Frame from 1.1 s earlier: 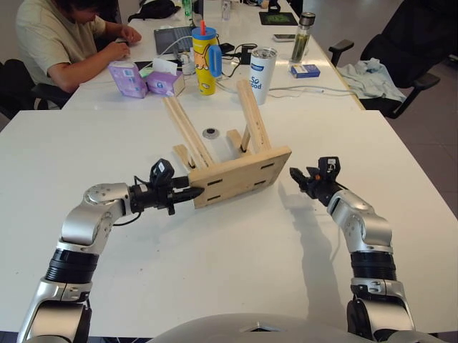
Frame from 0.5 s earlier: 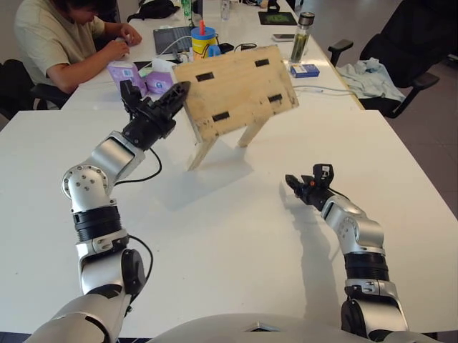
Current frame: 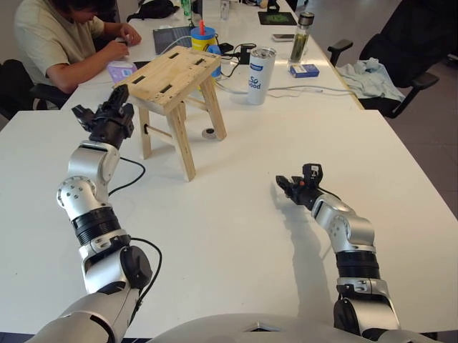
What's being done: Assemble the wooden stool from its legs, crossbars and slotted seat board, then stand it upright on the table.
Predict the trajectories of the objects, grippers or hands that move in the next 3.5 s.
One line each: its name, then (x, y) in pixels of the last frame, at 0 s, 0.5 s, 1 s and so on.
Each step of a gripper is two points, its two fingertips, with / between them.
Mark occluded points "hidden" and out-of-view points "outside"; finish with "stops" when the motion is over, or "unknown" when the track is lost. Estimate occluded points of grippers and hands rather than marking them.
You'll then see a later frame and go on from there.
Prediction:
wooden stool: (174, 101) (174, 101) (163, 97) (149, 92) (135, 86) (133, 86) (131, 85) (130, 84)
left gripper: (126, 85)/(130, 95) (196, 160)/(190, 159) (190, 158)/(178, 156) (165, 137)/(149, 136) (140, 116)/(119, 116) (157, 107)/(137, 108) (173, 98)/(154, 100) (182, 93)/(164, 95)
right gripper: (276, 177)/(292, 177) (276, 179)/(292, 180) (274, 171)/(291, 171) (271, 161)/(289, 161) (268, 152)/(287, 150) (266, 131)/(285, 129) (263, 110)/(283, 109) (261, 98)/(281, 96)

